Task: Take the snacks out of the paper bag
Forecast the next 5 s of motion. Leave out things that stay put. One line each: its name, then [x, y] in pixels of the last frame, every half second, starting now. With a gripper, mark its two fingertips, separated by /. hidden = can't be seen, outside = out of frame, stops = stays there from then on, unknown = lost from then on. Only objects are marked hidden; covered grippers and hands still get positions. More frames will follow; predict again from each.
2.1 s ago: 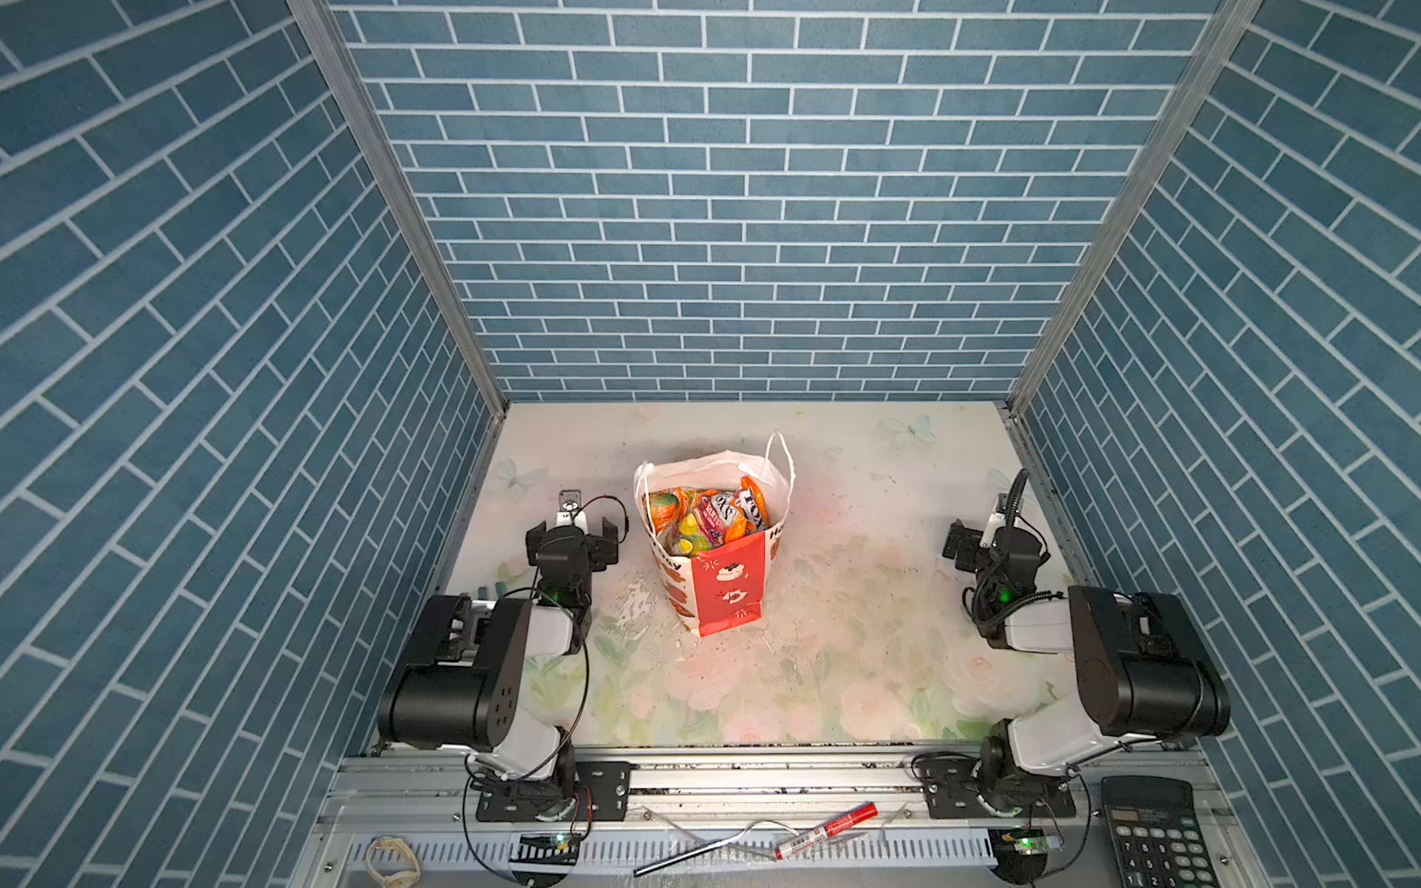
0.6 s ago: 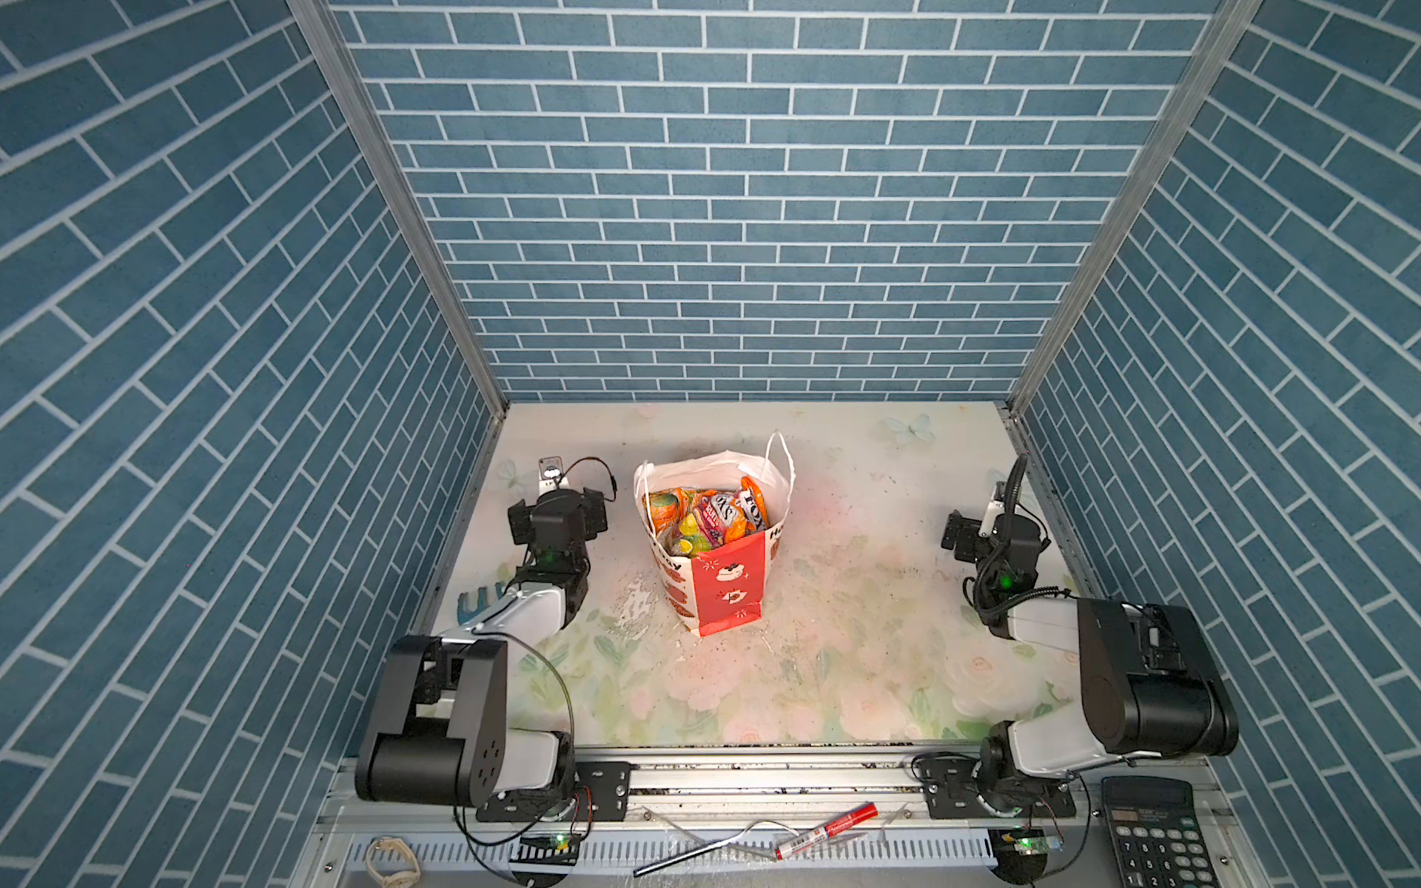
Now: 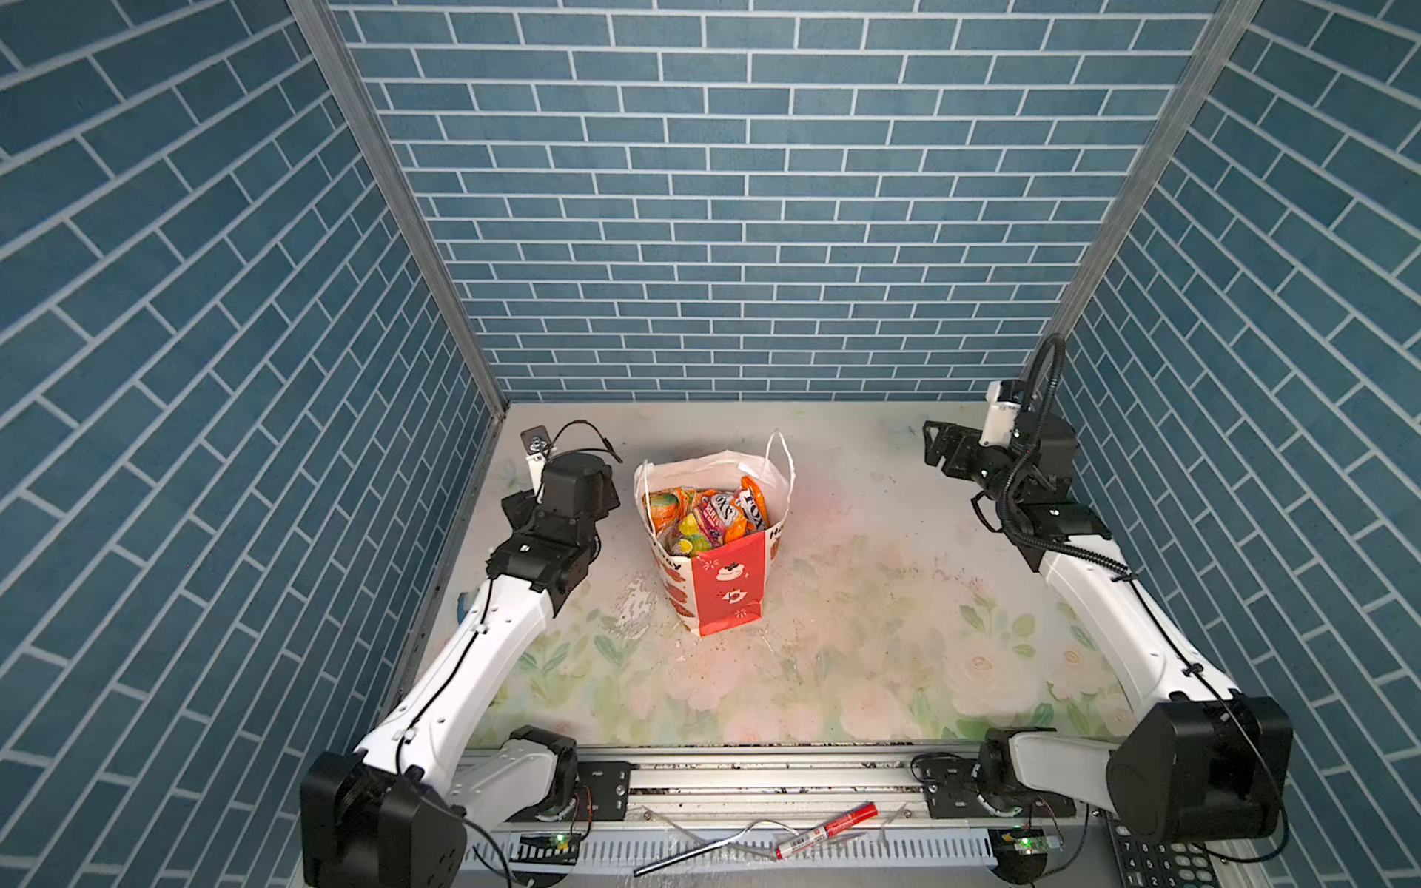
red and white paper bag: [715, 539] [715, 539] [719, 539] [719, 539] [718, 538] [725, 534] [745, 524] [794, 500] [841, 484] [859, 491] [859, 494]
orange candy packet: [735, 513] [735, 513] [737, 513] [737, 512] [737, 511] [742, 507] [760, 497] [804, 478] [837, 467] [842, 483] [842, 488]
purple candy packet: [719, 519] [719, 519] [721, 519] [722, 519] [723, 518] [729, 511] [750, 501] [796, 481] [828, 466] hidden hidden
orange Fox's candy packet: [677, 519] [677, 519] [683, 519] [682, 519] [680, 518] [687, 514] [708, 506] [759, 486] [805, 476] [818, 498] [822, 505]
robot's left gripper: [528, 494]/[590, 472] [569, 516]/[628, 498] [608, 519]/[662, 505] [609, 509]/[662, 495] [580, 489]/[638, 478] [603, 474]/[659, 466] [614, 468]/[672, 465] [659, 431]/[718, 434] [733, 429]/[784, 437] [764, 450]/[805, 453] [779, 465]/[820, 468]
robot's right gripper: [924, 426]/[971, 436] [832, 447]/[870, 440] [786, 486]/[819, 470] [770, 485]/[792, 478] [762, 479]/[781, 474] [771, 474]/[772, 474] [794, 456]/[794, 456] [855, 431]/[855, 430] [877, 411]/[878, 411] [863, 420]/[864, 420] [859, 424]/[859, 423]

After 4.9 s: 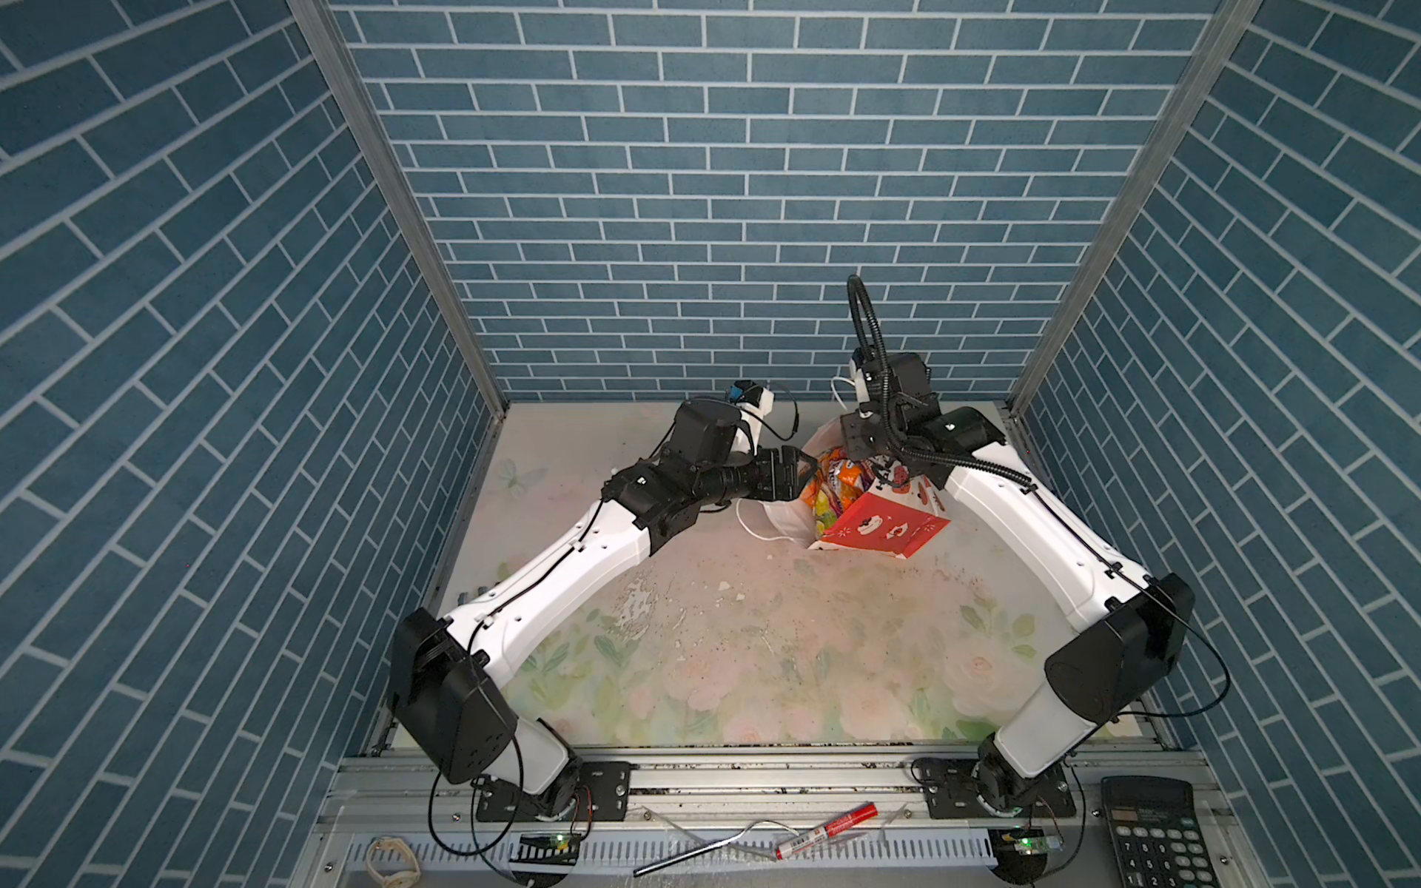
orange candy packet: [842, 486] [842, 493] [842, 497] [840, 502] [839, 507] [836, 508] [833, 510] [824, 514] [804, 501] [774, 482] [691, 461]
robot's left gripper: [776, 462]/[817, 465] [791, 483]/[830, 486] [812, 492]/[845, 496] [811, 503]/[840, 505] [813, 498]/[843, 500] [813, 500]/[838, 501] [823, 499]/[826, 499] [816, 496]/[818, 496] [799, 472]/[800, 472] [762, 448]/[763, 448] [681, 430]/[682, 430]

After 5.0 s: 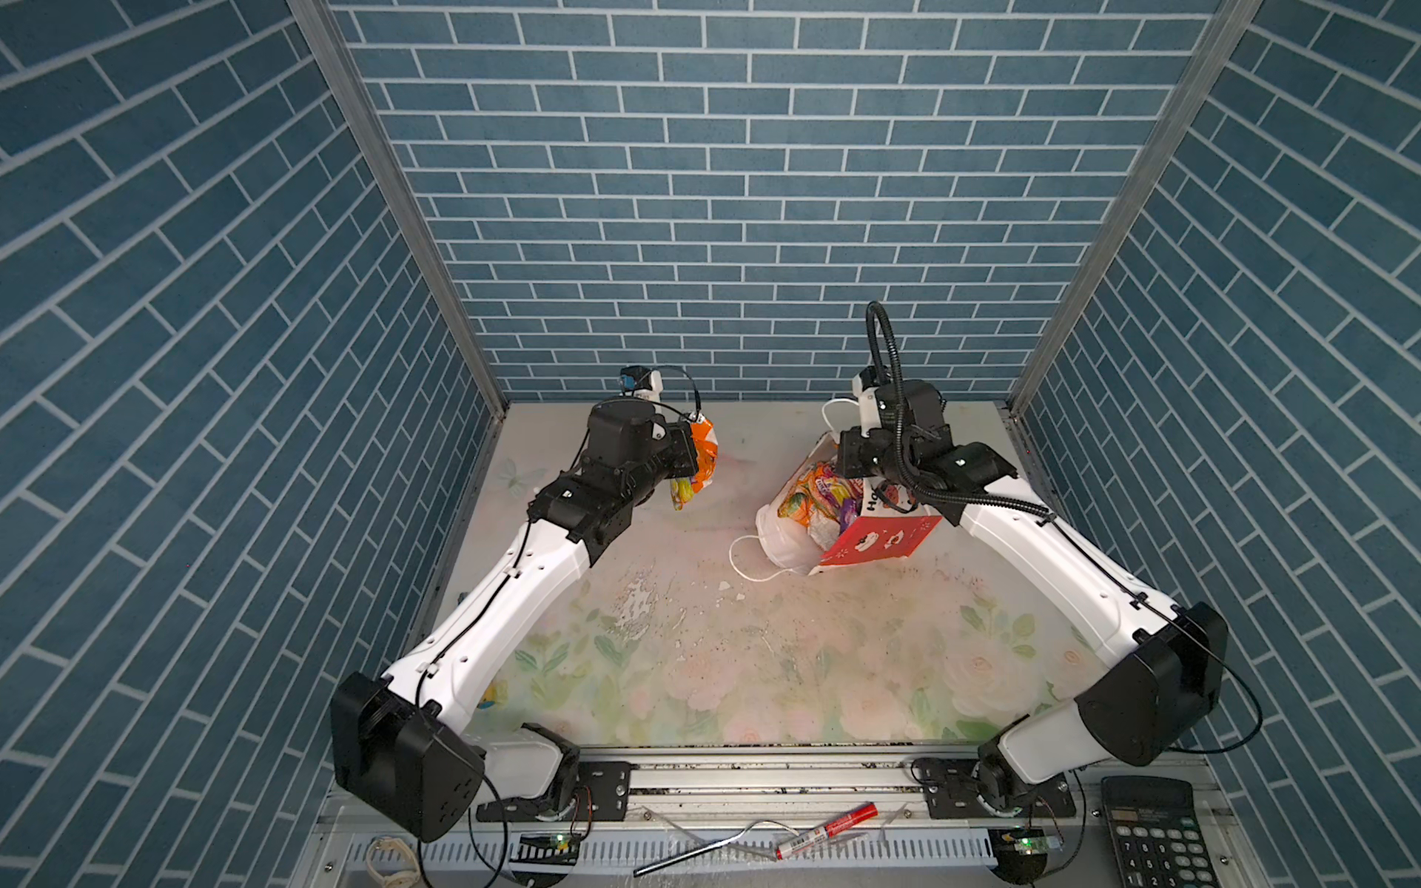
orange candy packet: [695, 460] [651, 484] [645, 503] [657, 508] [662, 508] hidden [659, 508] stops
robot's left gripper: [686, 429]/[687, 429] [645, 457]/[647, 456] [640, 475]/[641, 475] [622, 473]/[663, 461] [653, 463]/[704, 458] [746, 485]/[780, 492] [794, 503]/[814, 509] [810, 492]/[833, 498] [815, 486]/[842, 492] [807, 480]/[840, 488] [822, 477]/[854, 487]

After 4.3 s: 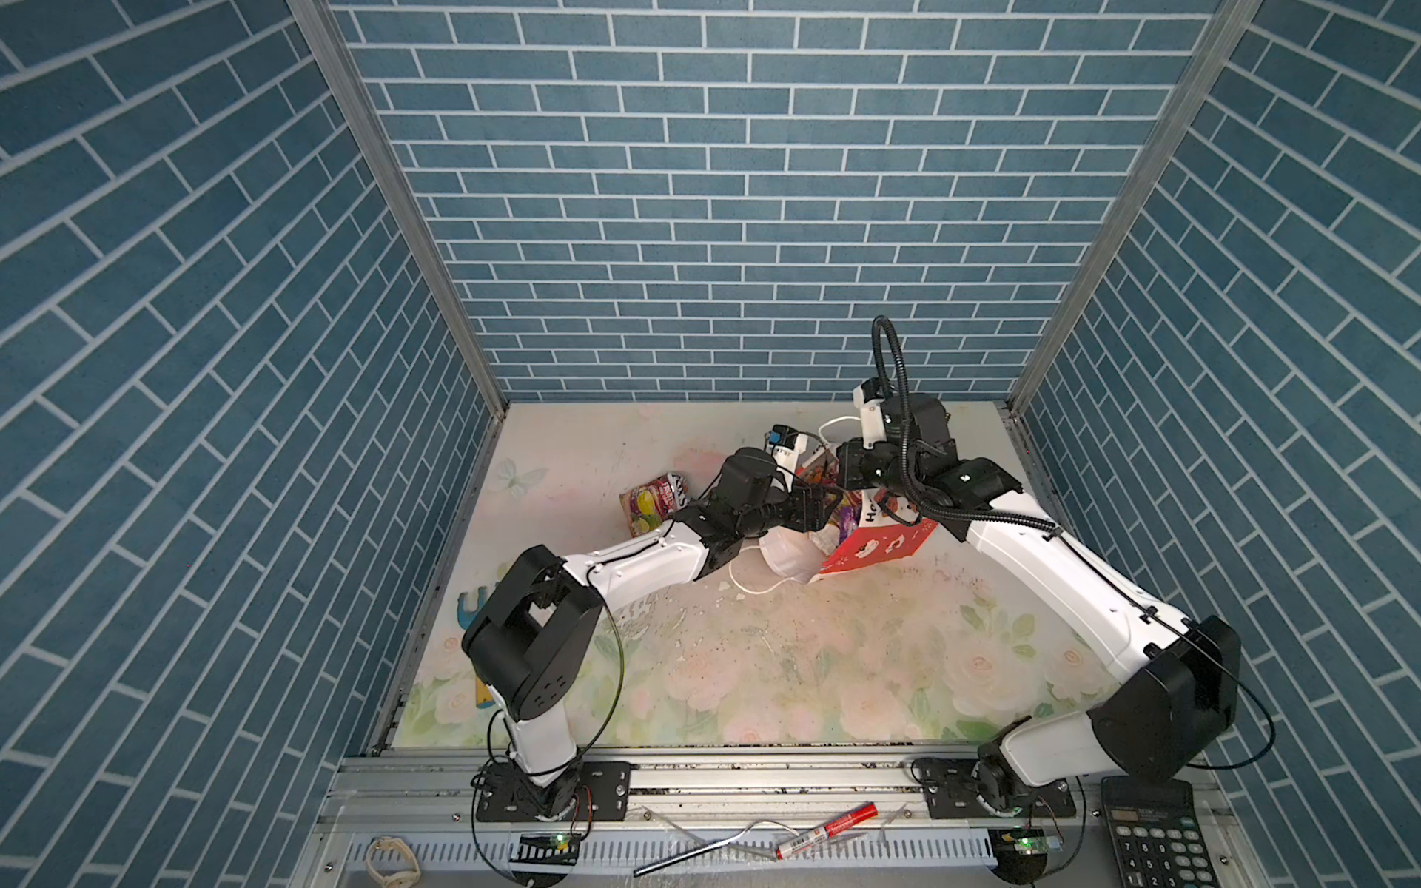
purple candy packet: [844, 517] hidden hidden hidden hidden hidden hidden [799, 533] [789, 533] [782, 539] [773, 557]
robot's left gripper: [808, 486]/[840, 494] [815, 475]/[849, 484] [832, 476]/[865, 488] [827, 473]/[860, 484] [812, 476]/[847, 486] [814, 479]/[844, 484] [821, 484]/[848, 488] [831, 479]/[847, 481] [832, 482]/[832, 482] [823, 486]/[824, 486] [808, 480]/[809, 480]
robot's right gripper: [839, 451]/[840, 451] [841, 451]/[842, 451] [842, 452]/[844, 452] [831, 462]/[886, 457] [899, 482]/[957, 490] [911, 482]/[961, 498] [891, 471]/[929, 488] [884, 465]/[916, 482] stops

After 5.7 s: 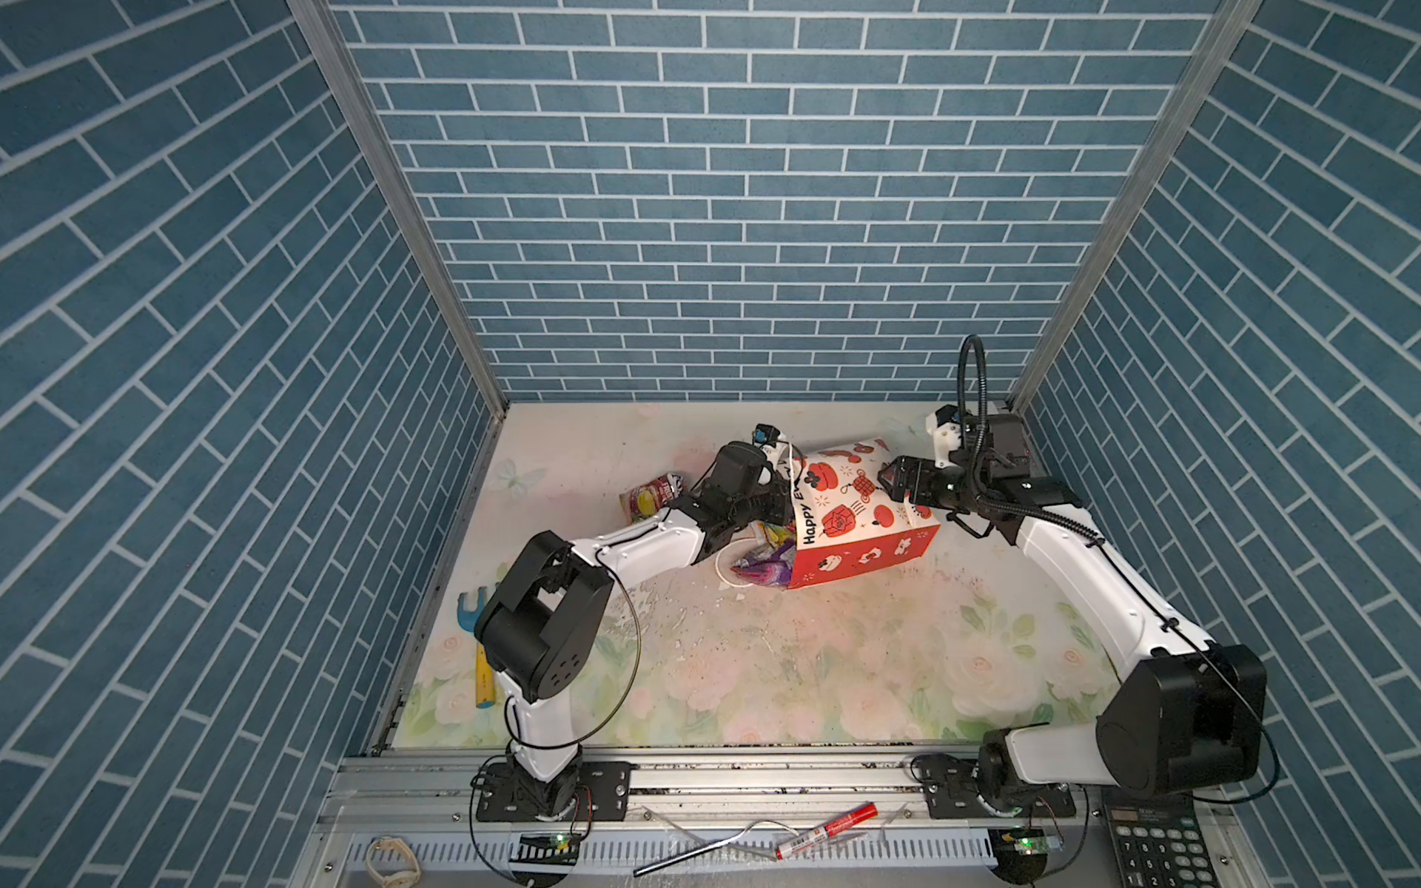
red and white paper bag: [857, 515] [855, 515] [850, 519] [839, 527] stops
orange Fox's candy packet: [779, 535] [773, 537] [768, 542] [763, 547] stops
robot's left gripper: [790, 486]/[791, 487] [766, 481]/[794, 487] [725, 502]/[763, 508] [720, 547]/[758, 558] [691, 549]/[742, 569] [677, 580]/[727, 599] [683, 579]/[731, 599] [686, 581]/[734, 601] [686, 585]/[733, 606] [711, 592]/[753, 618] [742, 590]/[774, 615]
robot's right gripper: [878, 477]/[920, 483] [851, 490]/[893, 491] [850, 488]/[892, 491] [843, 487]/[882, 489] [823, 507]/[863, 502] [778, 529]/[820, 516] [766, 521]/[800, 506] [772, 521]/[790, 512] [780, 512]/[781, 511] stops

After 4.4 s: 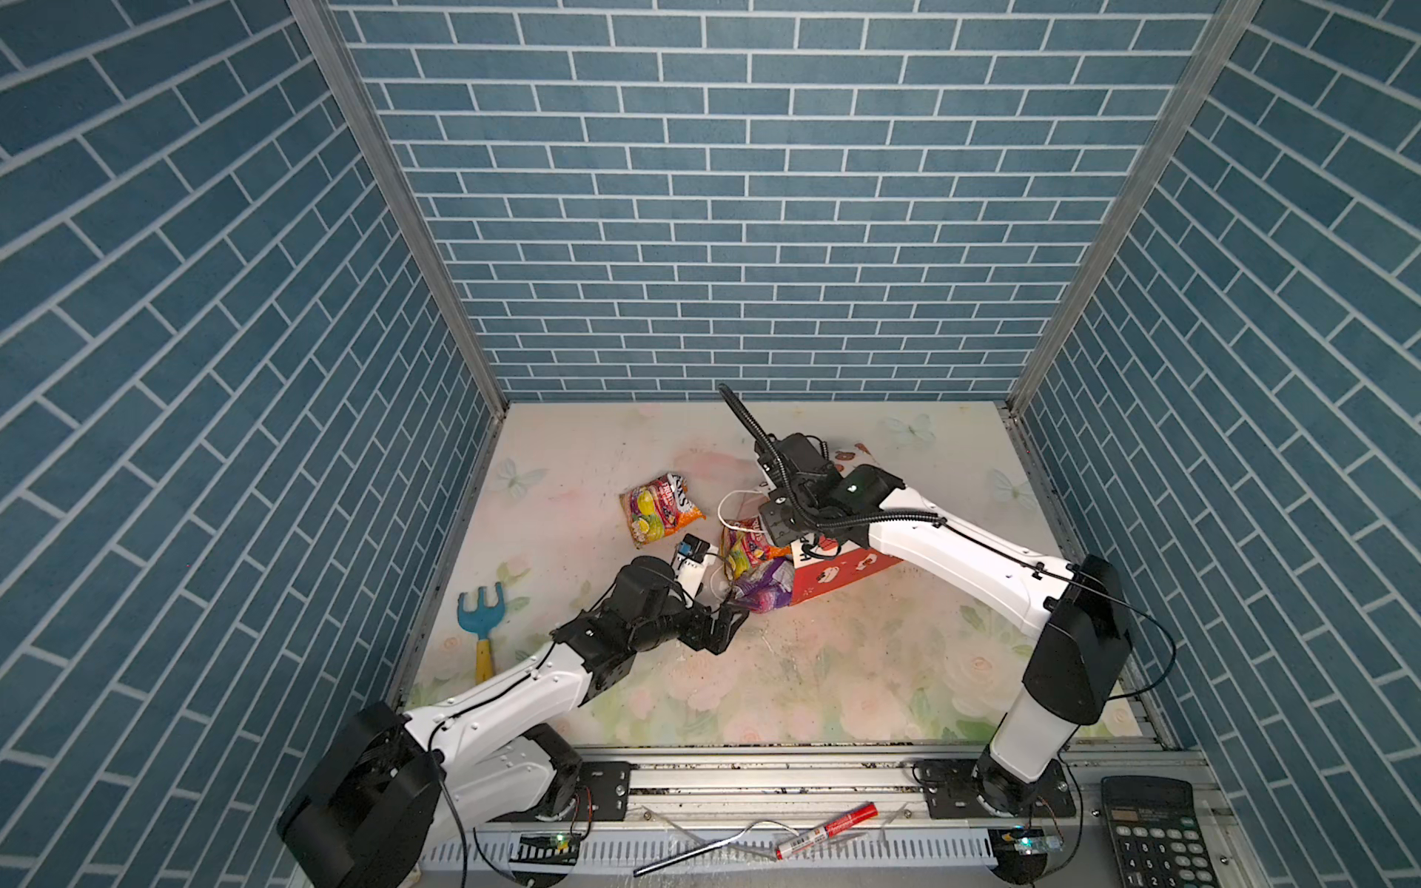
purple candy packet: [764, 584] [766, 583] [767, 582] [770, 582] [770, 577] [765, 570] [758, 558] [701, 536] [630, 513] [604, 512] [608, 524]
robot's left gripper: [705, 589]/[748, 614] [738, 588]/[774, 617] [755, 595]/[767, 604] [761, 592]/[761, 593] [758, 581]/[759, 581] [747, 566]/[749, 567] [743, 556]/[744, 557] [714, 544]/[715, 545] [606, 517]/[607, 516] [582, 503]/[583, 502] [582, 498]/[599, 494]
robot's right gripper: [780, 511]/[781, 511] [781, 511]/[782, 510] [782, 510]/[783, 510] [785, 507]/[785, 507] [790, 506]/[791, 506] [792, 504]/[793, 504] [796, 501]/[797, 500] [806, 494]/[807, 494] stops

